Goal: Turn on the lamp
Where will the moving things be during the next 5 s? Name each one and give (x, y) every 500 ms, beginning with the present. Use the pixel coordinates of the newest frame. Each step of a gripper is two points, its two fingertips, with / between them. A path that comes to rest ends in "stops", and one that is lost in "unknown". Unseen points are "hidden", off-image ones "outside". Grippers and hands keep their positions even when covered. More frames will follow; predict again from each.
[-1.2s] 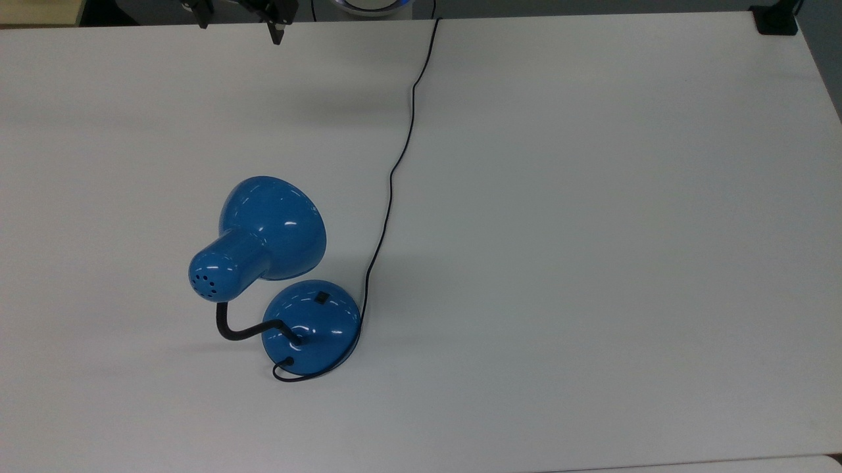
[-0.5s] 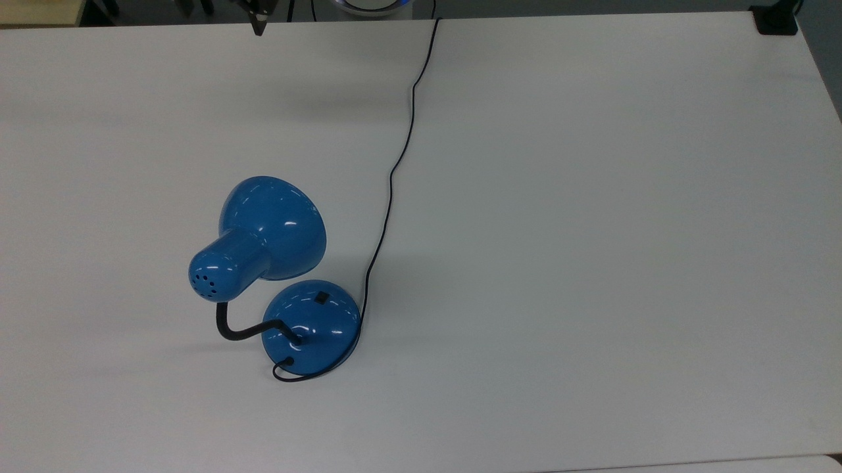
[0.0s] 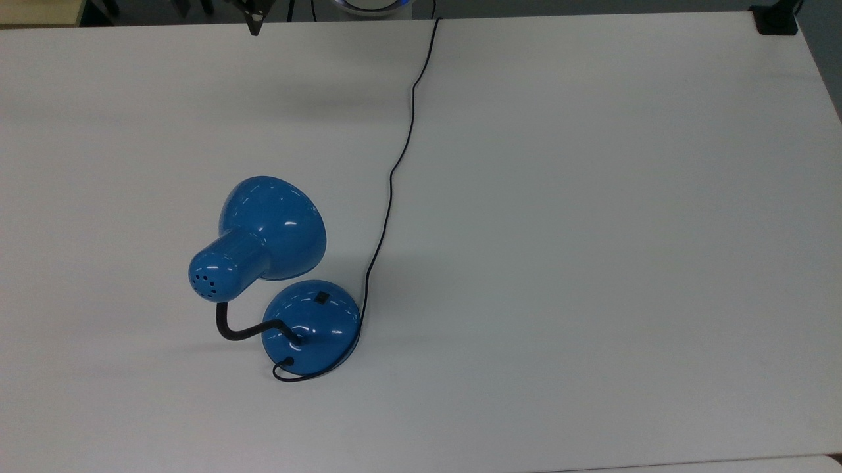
black robot gripper: (183, 16)/(255, 34) (186, 25)/(258, 43) (196, 39)/(254, 51) (215, 62)/(238, 66) (253, 135)/(260, 136) (294, 216)/(302, 217) (310, 253)/(317, 255) (313, 278)/(320, 280) (312, 291)/(320, 293) (312, 304)/(320, 305) (312, 305)/(318, 306)

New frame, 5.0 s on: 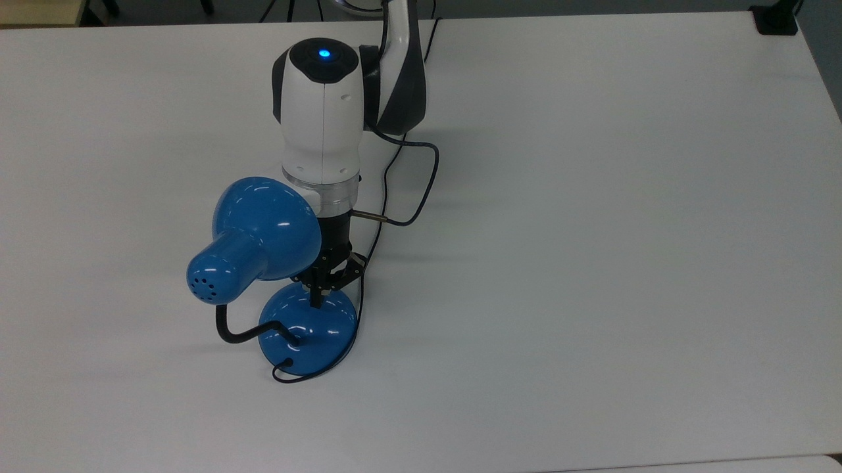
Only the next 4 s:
black robot gripper: (312, 305)/(318, 306) (312, 304)/(318, 306) (312, 304)/(318, 305) (311, 304)/(318, 306) (308, 306)/(314, 309) (305, 300)/(313, 303) (308, 257)/(315, 259) (312, 176)/(331, 180) (252, 100)/(317, 111)

